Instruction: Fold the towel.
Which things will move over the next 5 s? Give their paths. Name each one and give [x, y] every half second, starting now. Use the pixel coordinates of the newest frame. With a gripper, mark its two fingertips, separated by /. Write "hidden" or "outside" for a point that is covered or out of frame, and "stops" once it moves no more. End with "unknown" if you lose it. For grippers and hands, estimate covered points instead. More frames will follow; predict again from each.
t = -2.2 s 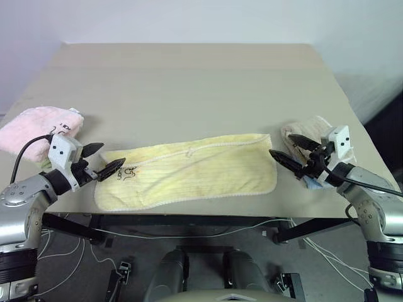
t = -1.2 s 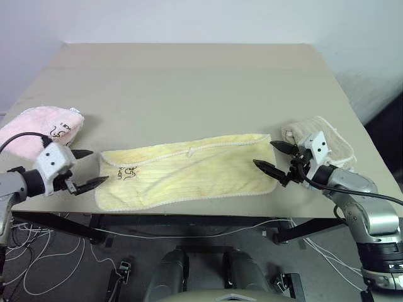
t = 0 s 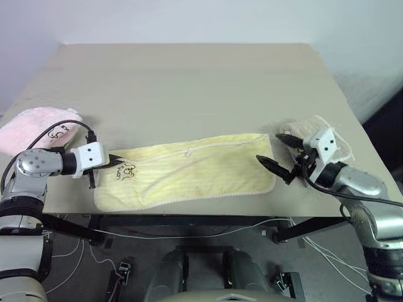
yellow towel: [188, 171] [187, 171] [188, 171] [186, 148] [183, 109] [179, 71] [178, 99] [179, 137] [180, 151] stops
left gripper: [123, 158]/[123, 162] [125, 146]/[127, 150] [129, 148]/[132, 151] [118, 125]/[122, 128] [97, 85]/[102, 88] [77, 45]/[82, 48] [78, 82]/[83, 86] [85, 125]/[90, 129] [92, 136]/[100, 141] [85, 130]/[101, 140] [77, 125]/[101, 139]
right gripper: [256, 155]/[275, 135] [269, 144]/[282, 118] [263, 142]/[268, 120] [266, 119]/[268, 103] [277, 83]/[278, 72] [287, 47]/[288, 42] [283, 85]/[284, 79] [276, 133]/[277, 127] [269, 141]/[273, 133] [267, 137]/[276, 121] [265, 132]/[280, 109]

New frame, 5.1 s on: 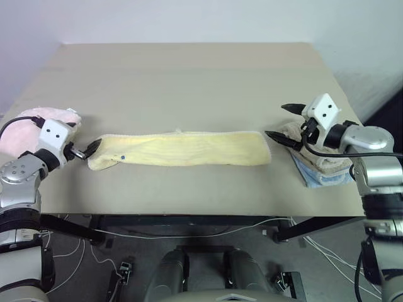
yellow towel: [181, 150] [181, 150] [181, 150] [181, 150] [183, 150] [197, 148] [196, 148] [182, 152] [176, 153] stops
left gripper: [76, 124]/[101, 139] [101, 133]/[120, 154] [129, 148]/[141, 173] [139, 154]/[150, 180] [143, 155]/[154, 181] [145, 155]/[157, 181] [146, 157]/[159, 182] [148, 158]/[162, 183] [144, 161]/[160, 183] [129, 165]/[149, 173] [120, 173]/[138, 168]
right gripper: [264, 131]/[281, 106] [251, 148]/[261, 142] [246, 153]/[251, 164] [257, 149]/[263, 162] [267, 150]/[269, 155] [281, 138]/[283, 142] [259, 137]/[261, 139] [207, 148]/[210, 147] [181, 150]/[190, 143] [189, 142]/[196, 137] [194, 147]/[196, 145]

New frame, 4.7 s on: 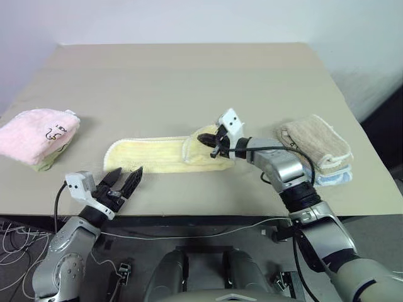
yellow towel: [174, 153] [174, 153] [178, 153] [181, 152] [180, 152] [183, 150] [198, 148] [200, 150] stops
left gripper: [122, 167]/[142, 167] [118, 177]/[135, 169] [122, 165]/[131, 154] [124, 159]/[127, 154] [129, 145]/[131, 141] [150, 133]/[152, 131] [212, 144]/[216, 147] [218, 160]/[222, 164] [208, 146]/[224, 160] [187, 127]/[191, 130] [188, 143]/[191, 145]
right gripper: [197, 138]/[200, 135] [191, 153]/[194, 151] [204, 124]/[206, 121] [210, 135]/[212, 133] [221, 137]/[223, 135] [231, 139]/[233, 137] [236, 140]/[237, 137] [237, 142]/[239, 139] [238, 137]/[241, 134] [215, 109]/[218, 106] [204, 147]/[206, 144]

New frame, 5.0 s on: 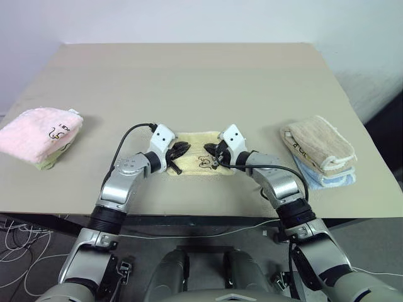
yellow towel: [200, 153] [200, 153] [198, 153] [196, 153] [191, 153] [189, 153] [290, 98] [330, 133] stops
left gripper: [188, 143]/[191, 145] [175, 137]/[178, 139] [160, 142]/[163, 144] [145, 147]/[148, 148] [147, 147]/[150, 149] [147, 147]/[150, 149] [159, 148]/[162, 150] [177, 147]/[180, 149] [179, 149]/[181, 152] [181, 148]/[183, 151] [166, 146]/[169, 148]
right gripper: [204, 147]/[206, 144] [218, 143]/[220, 141] [212, 149]/[216, 150] [207, 154]/[212, 160] [196, 153]/[204, 161] [196, 158]/[200, 161] [284, 98]/[286, 103] [328, 138]/[329, 143] [335, 129]/[336, 154] [337, 91]/[340, 120] [249, 124]/[268, 122]

